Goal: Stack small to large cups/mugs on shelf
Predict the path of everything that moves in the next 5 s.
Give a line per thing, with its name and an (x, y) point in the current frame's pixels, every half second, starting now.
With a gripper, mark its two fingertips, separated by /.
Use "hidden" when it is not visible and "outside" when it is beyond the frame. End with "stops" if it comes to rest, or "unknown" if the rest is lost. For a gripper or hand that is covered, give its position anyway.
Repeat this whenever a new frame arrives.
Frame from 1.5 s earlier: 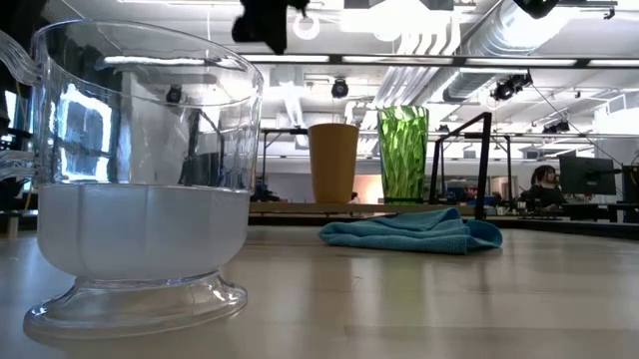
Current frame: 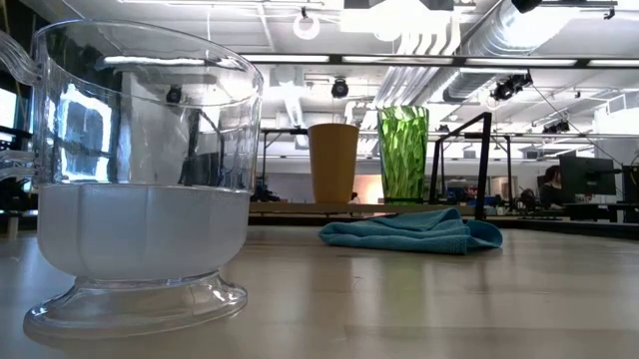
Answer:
robot's left gripper: outside outside outside (96, 107)/(106, 98) (164, 124)/(171, 120) (206, 116)/(205, 112) (223, 121)/(219, 116) (232, 123)/(227, 119) (231, 143)/(224, 139) (225, 150)/(218, 147) (224, 156)/(217, 153)

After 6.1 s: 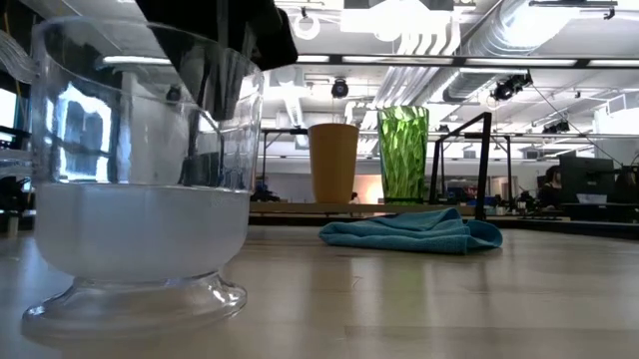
clear footed mug with cloudy liquid: (140, 177) (134, 175) (147, 156) (234, 117) (247, 124) (259, 131) (266, 140) (266, 151) (266, 160) stops
robot's left gripper: (222, 170)/(214, 167) (208, 180)/(205, 179) (212, 170)/(212, 170) (240, 125)/(240, 125) (253, 109)/(253, 109) (243, 117)/(243, 117) (258, 119)/(258, 119) (259, 129)/(259, 129) (257, 142)/(257, 142) stops

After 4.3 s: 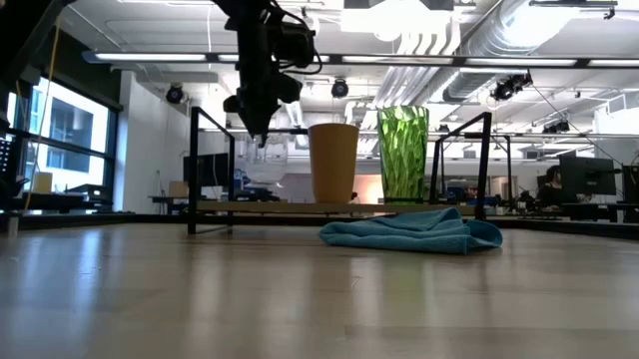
clear footed mug with cloudy liquid: (266, 163) (265, 163) (265, 163) (264, 163) (265, 170) (264, 174) stops
robot's left gripper: (256, 144)/(256, 144) (255, 144)/(255, 144) (255, 144)/(255, 144) (253, 144)/(253, 144) (254, 150)/(254, 150) (249, 160)/(249, 160) (252, 158)/(252, 159) (249, 158)/(251, 159) (248, 158)/(252, 159) (247, 158)/(255, 159) (251, 144)/(260, 144)

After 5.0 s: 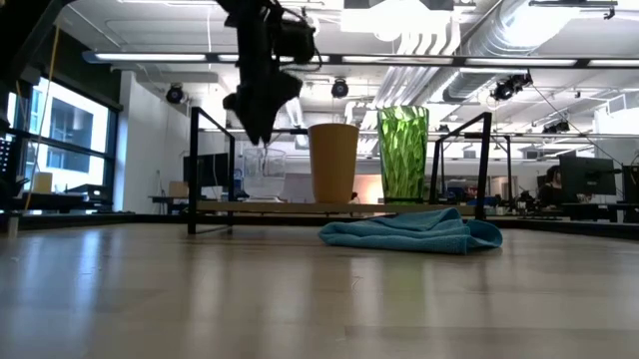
robot's left gripper: (253, 141)/(261, 141) (270, 56)/(278, 51) outside outside outside outside outside outside outside outside outside

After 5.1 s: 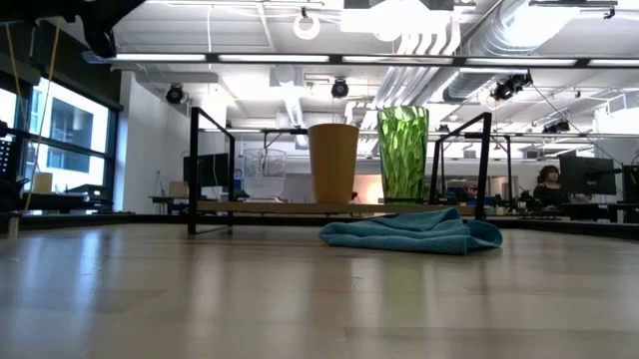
robot's left gripper: outside (157, 17)/outside (164, 62)/(153, 45) (168, 69)/(158, 53) (155, 79)/(137, 62) (159, 83)/(143, 68) stops
robot's right gripper: outside outside outside outside outside outside (520, 18)/(509, 37) outside/(531, 1) outside/(544, 12) outside outside

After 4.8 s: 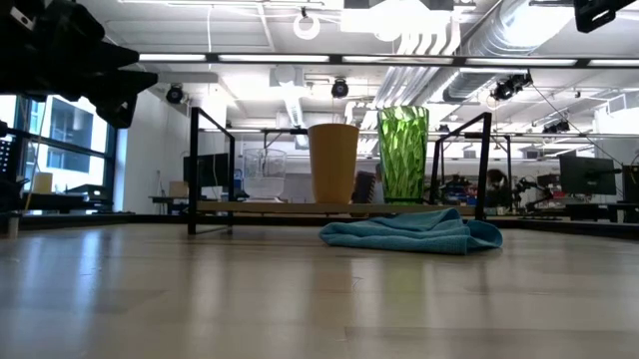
robot's right gripper: outside/(583, 2) outside outside outside outside outside outside outside outside (556, 26)/(533, 40) (522, 59)/(506, 69)

